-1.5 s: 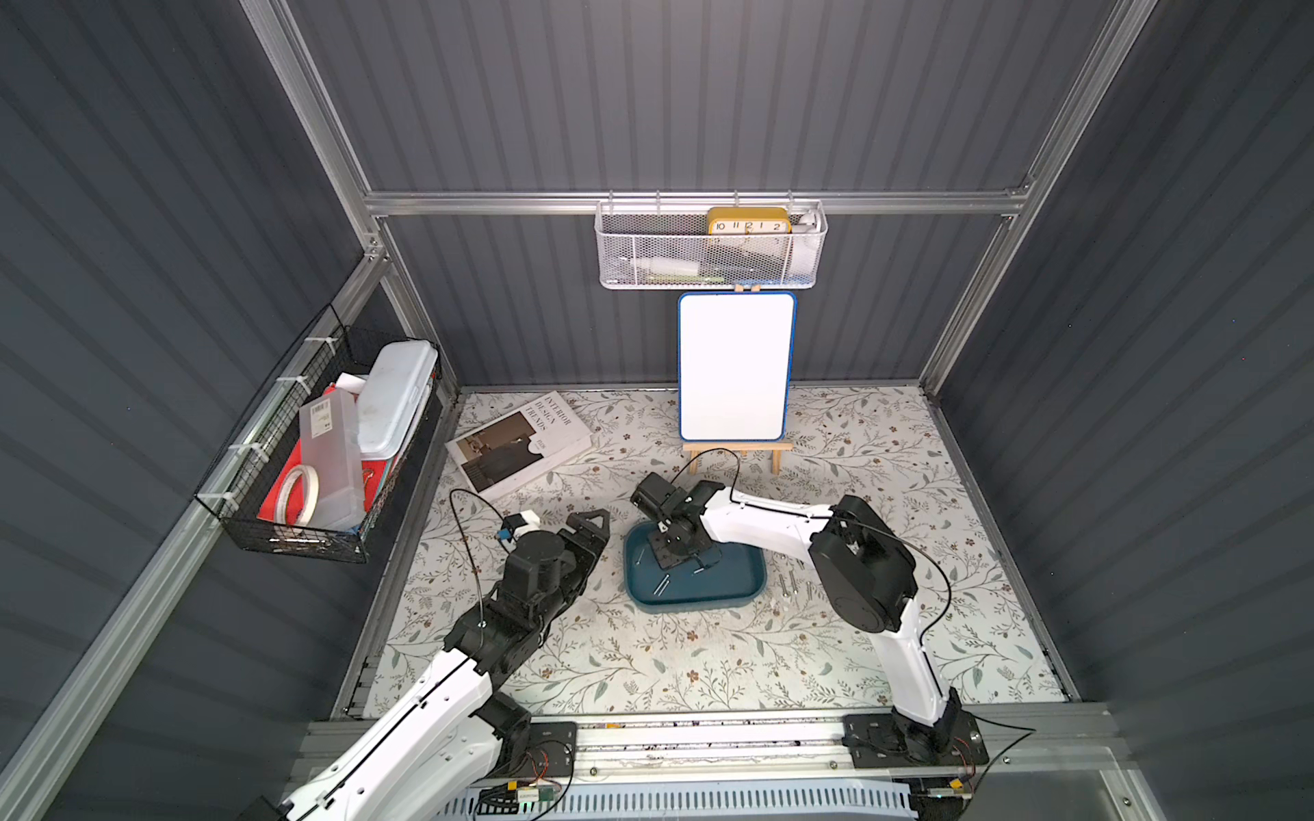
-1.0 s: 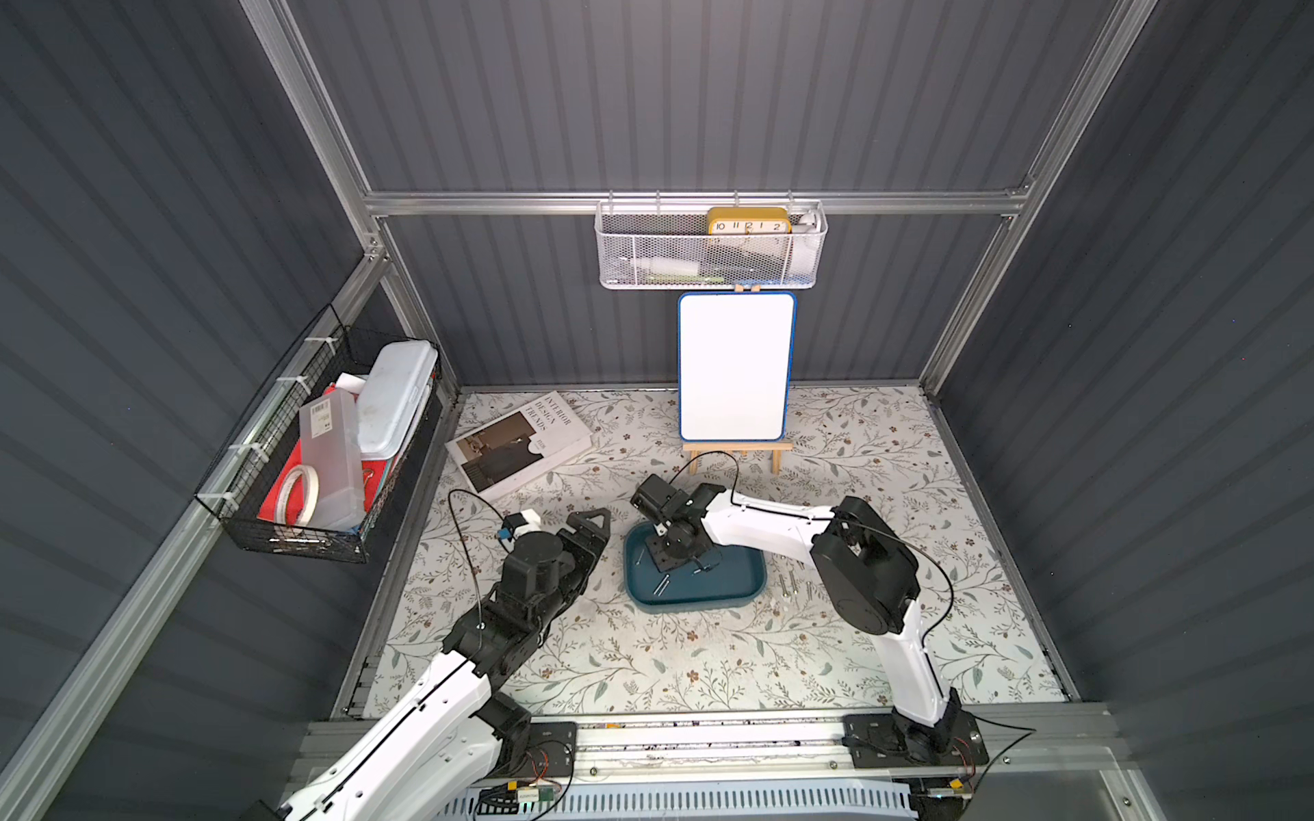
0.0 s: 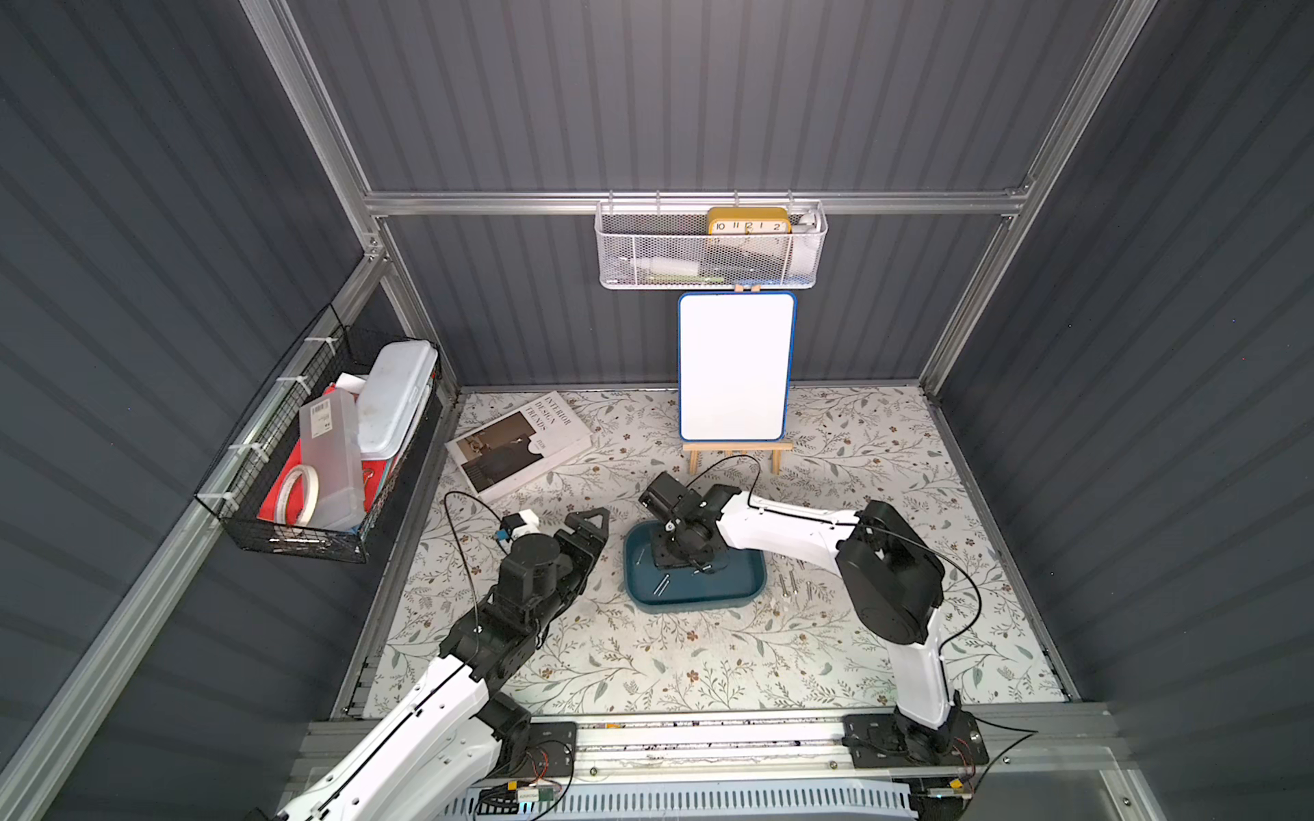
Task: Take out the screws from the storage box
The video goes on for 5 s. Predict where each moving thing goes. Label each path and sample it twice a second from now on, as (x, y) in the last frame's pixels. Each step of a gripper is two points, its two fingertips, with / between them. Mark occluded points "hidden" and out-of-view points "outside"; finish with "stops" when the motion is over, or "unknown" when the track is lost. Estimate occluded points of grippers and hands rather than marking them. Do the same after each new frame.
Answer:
robot's left gripper: (588, 544)/(604, 511) (587, 546)/(603, 513) (587, 547)/(603, 514) (586, 549)/(603, 516) (587, 549)/(603, 515) (588, 550)/(606, 517) (591, 545)/(610, 512) (605, 538)/(626, 507) (613, 535)/(635, 505) (618, 538)/(640, 508) (626, 537)/(650, 513)
robot's right gripper: (658, 554)/(675, 552) (654, 551)/(672, 549) (658, 547)/(670, 545) (673, 552)/(682, 550) (677, 551)/(679, 550) (675, 531)/(677, 530) (736, 521)/(738, 521) (788, 556)/(790, 556) (773, 569)/(776, 569) (767, 578)/(777, 577) (771, 551)/(782, 550)

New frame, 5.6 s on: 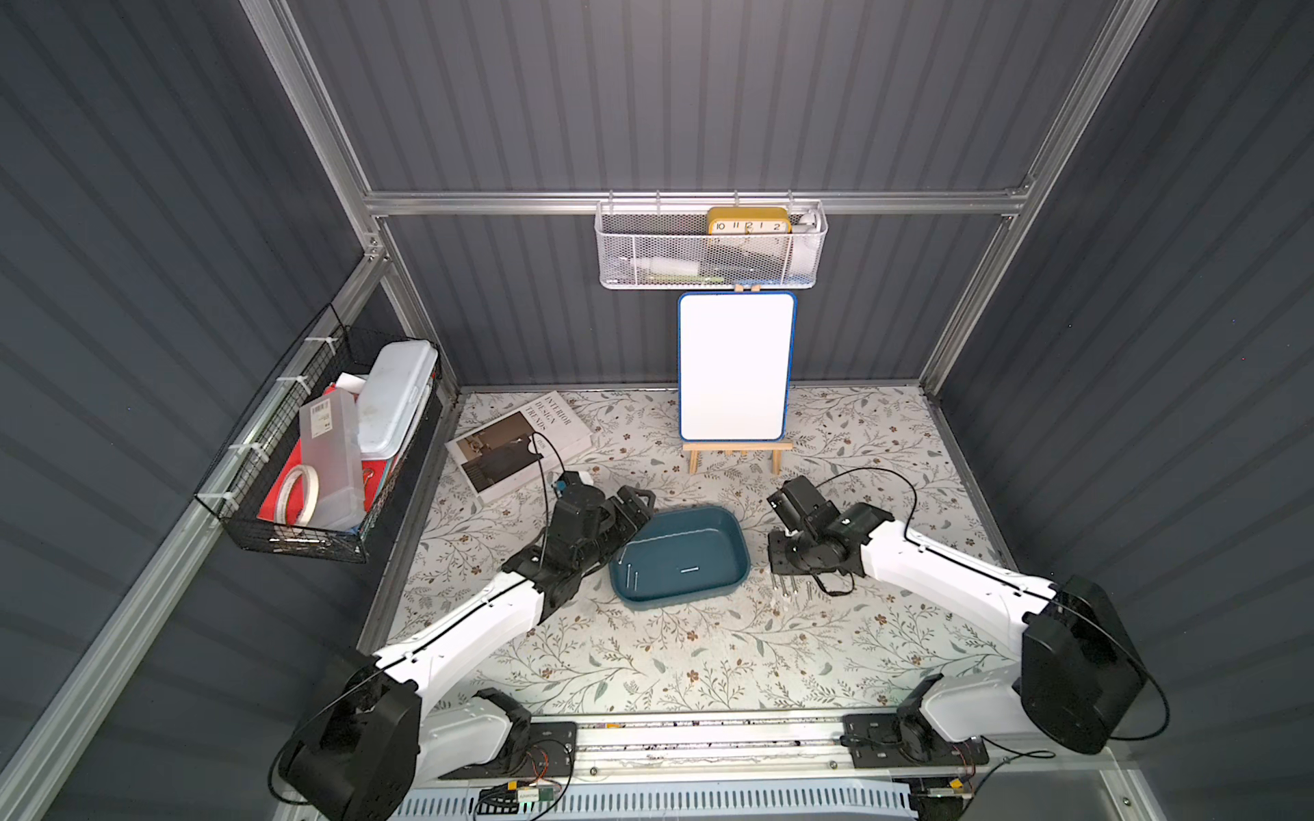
teal storage box: (680, 556) (680, 556) (663, 556) (662, 556) (661, 556) (661, 556) (661, 556) (674, 552) (681, 547) (684, 525) (694, 518)
small silver screw: (688, 569) (688, 569) (671, 568) (669, 566) (668, 565) (667, 564) (667, 564) (678, 558) (683, 556) (663, 548) (690, 514)
small silver screw: (632, 581) (632, 579) (624, 583) (620, 582) (615, 581) (618, 580) (623, 579) (635, 574) (644, 571) (648, 553) (645, 540)
robot's left gripper: (624, 520)/(650, 495) (612, 550)/(636, 527) (608, 550)/(634, 526) (591, 554)/(619, 527) (587, 558)/(619, 525) (583, 541)/(616, 504) (582, 565)/(617, 531) (600, 557)/(618, 541) (607, 557)/(623, 545) (616, 558)/(619, 557) (627, 531)/(630, 529)

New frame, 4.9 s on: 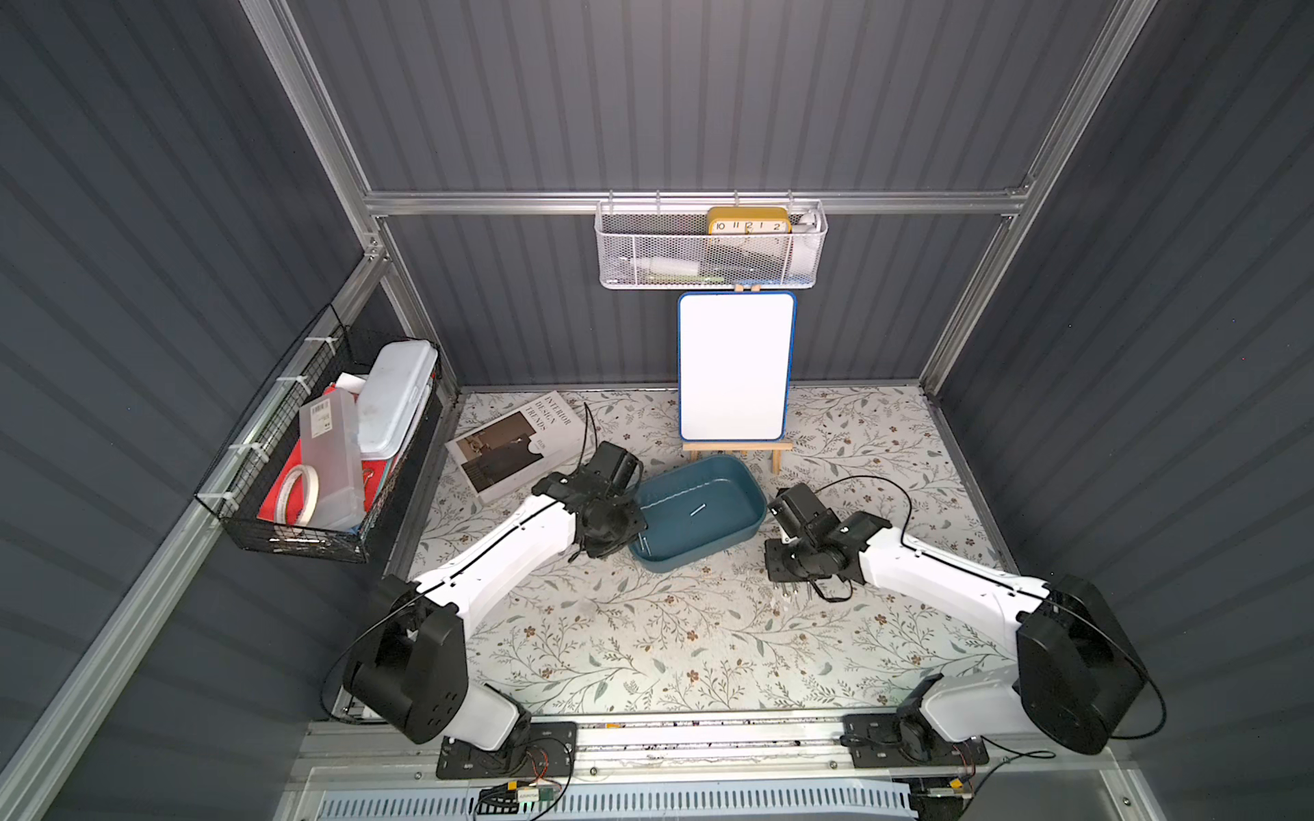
teal storage box: (696, 511) (688, 538) stops
small silver screw: (698, 509) (667, 527) (662, 528) (665, 525) (684, 550) (698, 558) stops
small silver screw: (647, 538) (641, 546) (641, 552) (653, 527) (673, 519) (684, 521) (688, 521) (688, 521) hidden hidden hidden
robot's left gripper: (627, 534)/(630, 532) (619, 551)/(622, 550) (614, 553)/(617, 552) (614, 548)/(617, 547) (612, 538)/(623, 534) (604, 543)/(633, 529) (585, 507)/(631, 482) (564, 478)/(605, 450) (577, 502)/(615, 476) (581, 512)/(620, 487) (584, 517)/(622, 492)
robot's right gripper: (769, 562)/(780, 561) (767, 558)/(778, 557) (743, 522)/(754, 521) (727, 529)/(739, 527) (733, 538)/(740, 537) (736, 540)/(741, 540) (742, 537)/(756, 535) (724, 517)/(742, 508) (690, 532)/(703, 521) stops

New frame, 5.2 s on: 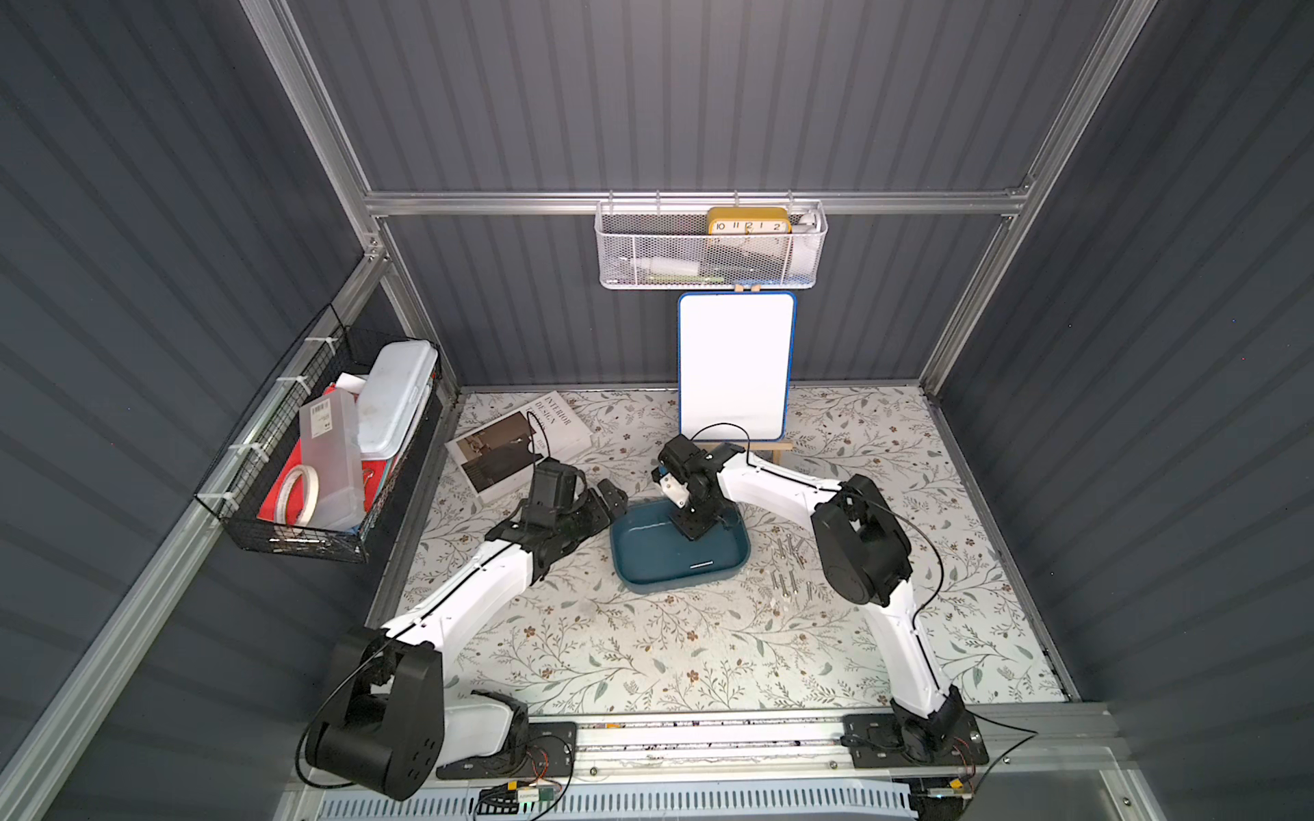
robot's left gripper: (585, 519)/(623, 495) (587, 521)/(625, 497) (594, 522)/(631, 499) (602, 527)/(638, 504) (602, 531)/(638, 507) (602, 533)/(638, 509) (607, 535)/(641, 513) (614, 542)/(645, 523) (612, 553)/(640, 536) (619, 560)/(639, 548) (624, 555)/(632, 551)
robot's right gripper: (688, 530)/(695, 523) (688, 530)/(690, 529) (684, 521)/(685, 520) (681, 534)/(692, 525) (679, 546)/(687, 538) (690, 534)/(691, 533) (697, 528)/(699, 527) (696, 513)/(697, 512) (726, 499)/(727, 498) (773, 524)/(774, 524) (765, 539)/(767, 539)

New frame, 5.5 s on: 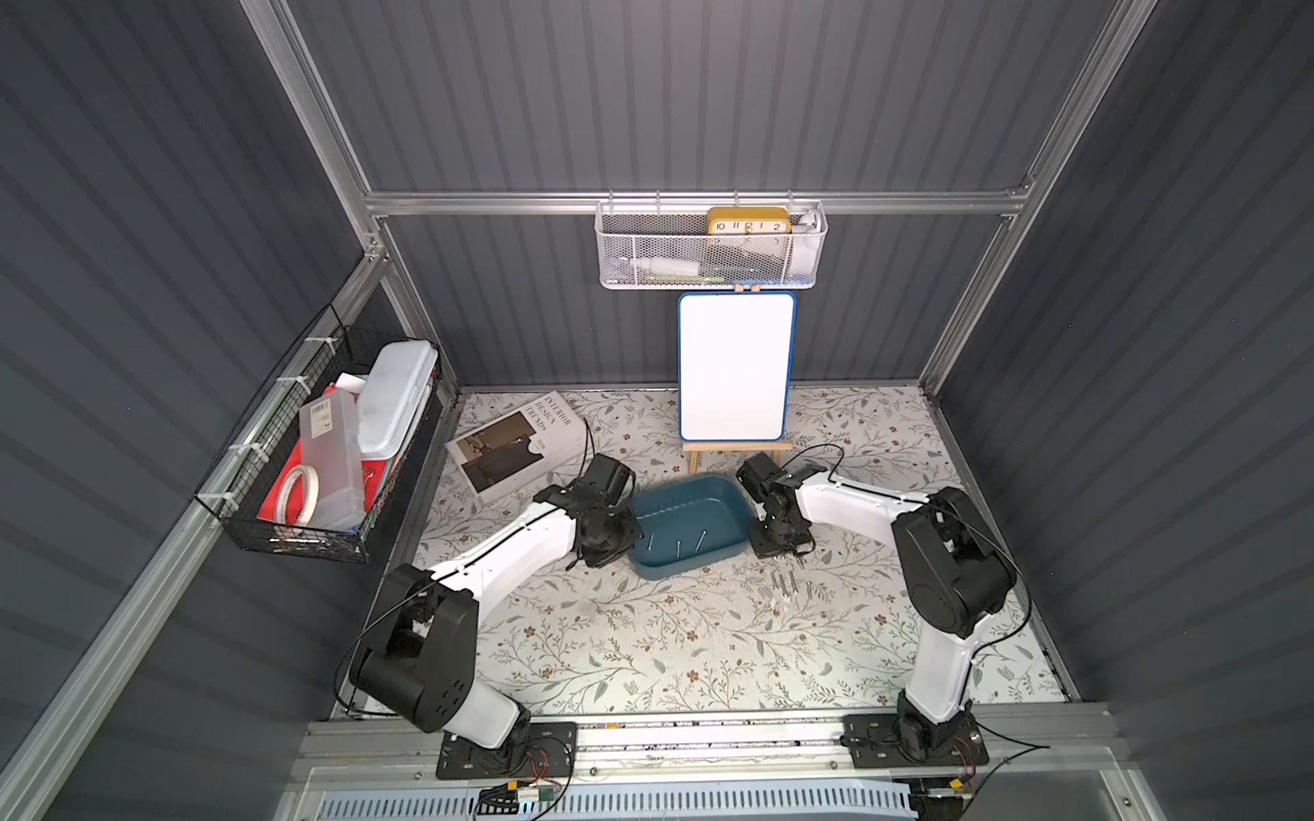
small silver screw: (702, 540) (688, 546) (695, 515) (687, 506) hidden hidden hidden hidden (682, 508) stops
robot's left gripper: (627, 543)/(629, 542) (627, 534)/(629, 533) (628, 538)/(630, 537) (626, 536)/(629, 535) (616, 552)/(618, 551) (608, 556)/(610, 555) (604, 546)/(606, 544) (601, 548)/(605, 545) (608, 559)/(617, 554) (597, 542)/(639, 515) (586, 483)/(619, 447)
robot's right gripper: (771, 547)/(772, 546) (768, 544)/(778, 541) (767, 536)/(784, 532) (742, 528)/(766, 514) (662, 565)/(676, 535) (641, 586)/(648, 562) (640, 566)/(645, 547) (675, 549)/(687, 530) (695, 525)/(706, 517) (693, 513)/(703, 506) (690, 507)/(699, 499)

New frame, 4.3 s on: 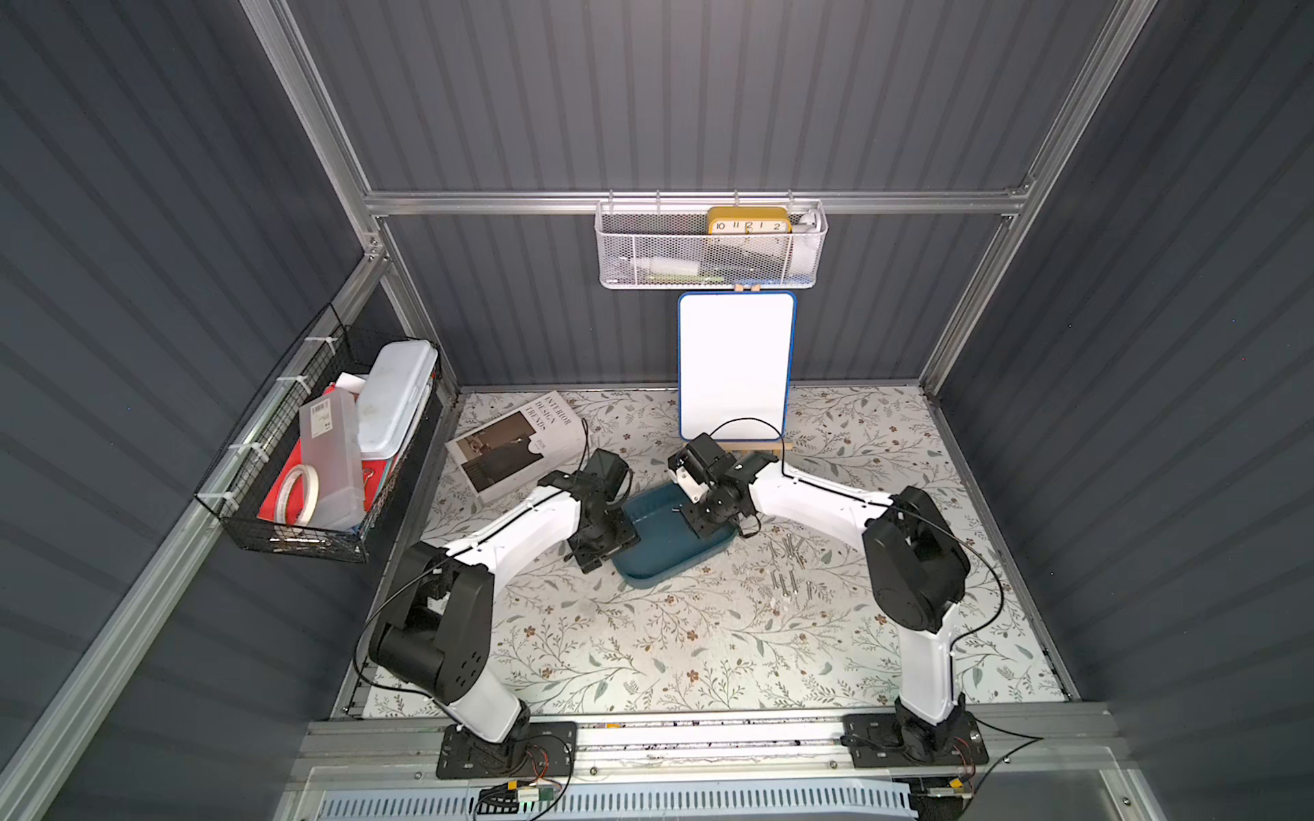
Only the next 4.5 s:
robot's left gripper: (599, 558)/(628, 542) (596, 501)/(634, 469) (581, 493)/(610, 455) (583, 514)/(610, 474) (586, 520)/(611, 480) (588, 529)/(613, 489) stops
robot's right gripper: (693, 521)/(704, 513) (693, 508)/(703, 500) (690, 508)/(699, 500) (692, 506)/(698, 499) (691, 508)/(696, 503) (693, 509)/(694, 507) (701, 494)/(702, 493) (780, 503)/(781, 503) (780, 541)/(782, 540) (777, 547)/(787, 544)

